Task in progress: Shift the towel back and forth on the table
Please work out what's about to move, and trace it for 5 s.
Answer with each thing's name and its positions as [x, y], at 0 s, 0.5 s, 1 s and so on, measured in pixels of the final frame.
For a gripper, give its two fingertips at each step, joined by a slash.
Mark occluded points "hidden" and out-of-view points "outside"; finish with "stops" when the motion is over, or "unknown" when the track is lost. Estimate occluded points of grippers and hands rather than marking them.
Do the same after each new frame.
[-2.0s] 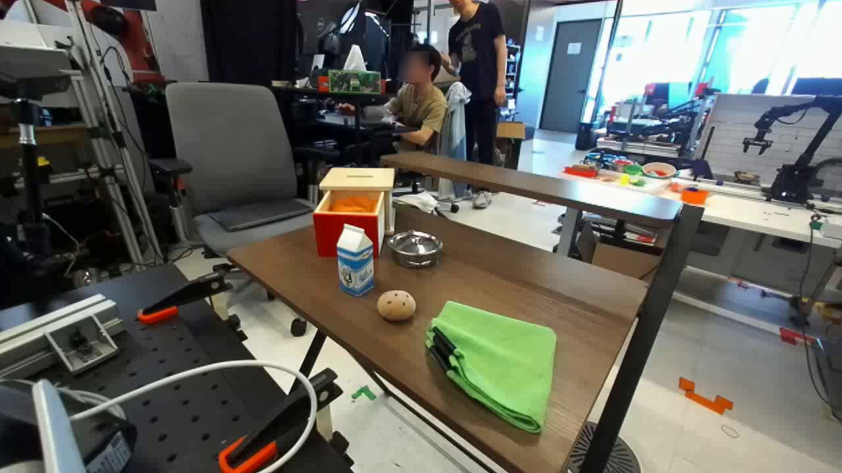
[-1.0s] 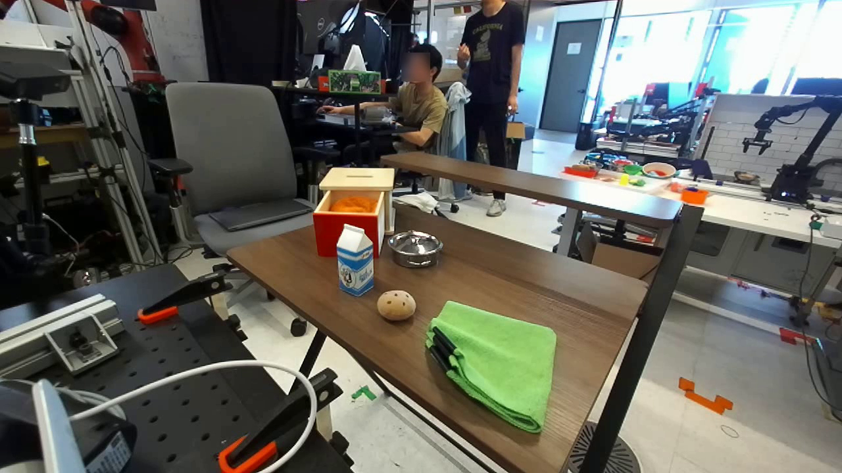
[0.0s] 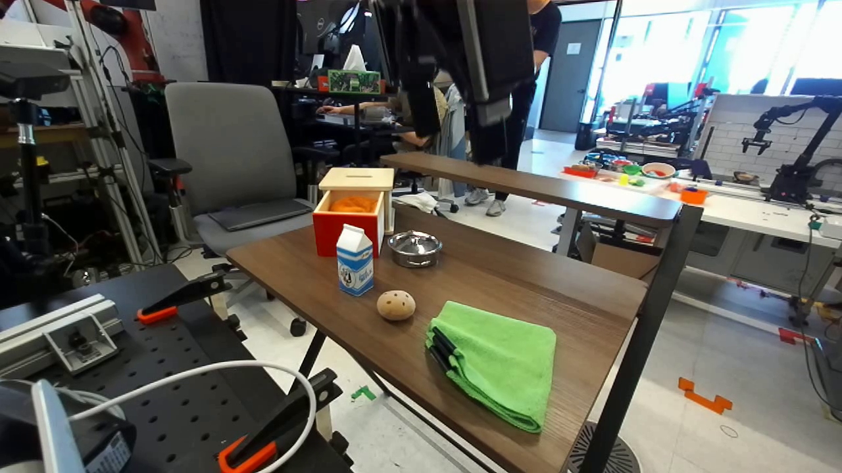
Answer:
gripper: [488, 156]/[430, 134] [531, 280]/[482, 250] [512, 327]/[484, 287] [510, 319]/[491, 279] [501, 346]/[483, 303] [504, 367]/[489, 321] [507, 381]/[494, 335] [523, 354]/[514, 313] [523, 337]/[516, 301] [525, 315]/[514, 278] [481, 370]/[474, 321]

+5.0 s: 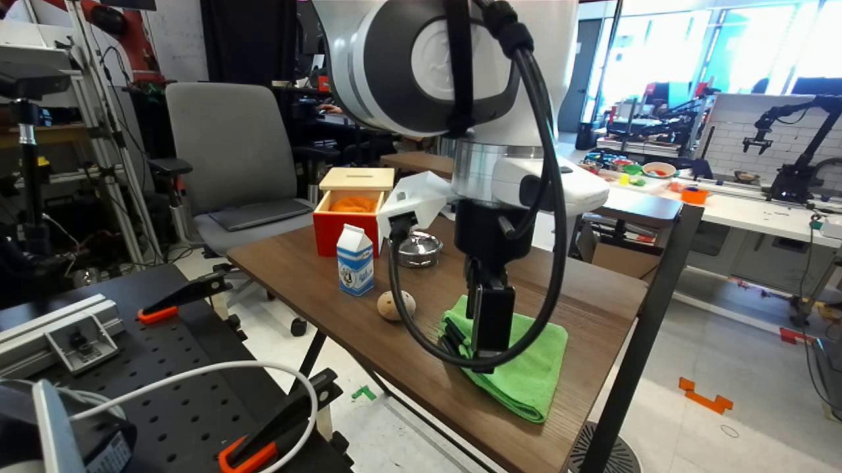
green folded towel: [508, 353] [509, 353] [522, 353] [547, 333] [557, 324] [557, 305] [544, 306] [511, 330] [479, 358] [489, 340] [499, 323]
gripper: [481, 370]/[474, 321] [484, 382]/[476, 332] [496, 401]/[489, 350] [525, 371]/[518, 328] [531, 358]/[529, 323] [532, 330]/[532, 303] [529, 336]/[520, 309] [505, 377]/[481, 342] [475, 416]/[446, 371] [495, 355]/[472, 323] [514, 328]/[497, 304]

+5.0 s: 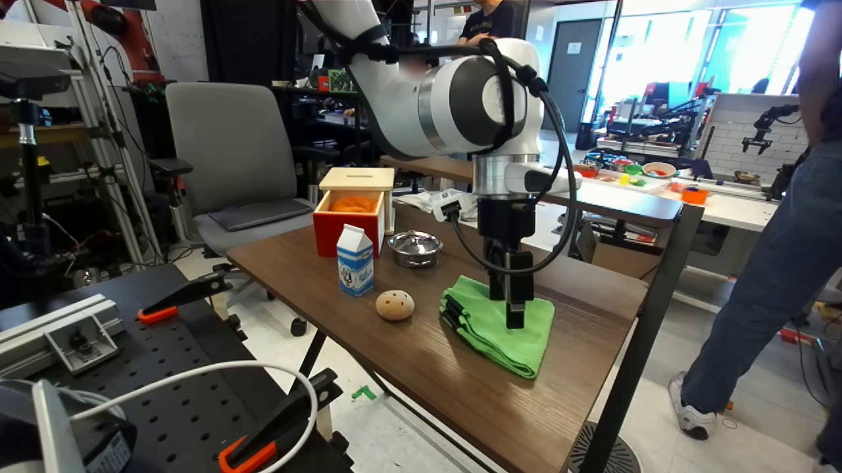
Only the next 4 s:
green folded towel: [499, 323] [516, 313] [524, 309] [516, 325] [498, 355] [473, 382] [493, 348] [507, 330] [520, 314]
gripper: [514, 328]/[497, 304] [527, 327]/[515, 306] [538, 310]/[527, 291] [540, 337]/[524, 314] [524, 375]/[499, 341] [490, 408]/[464, 364] [509, 364]/[489, 331] [524, 339]/[510, 313] [537, 319]/[522, 295]

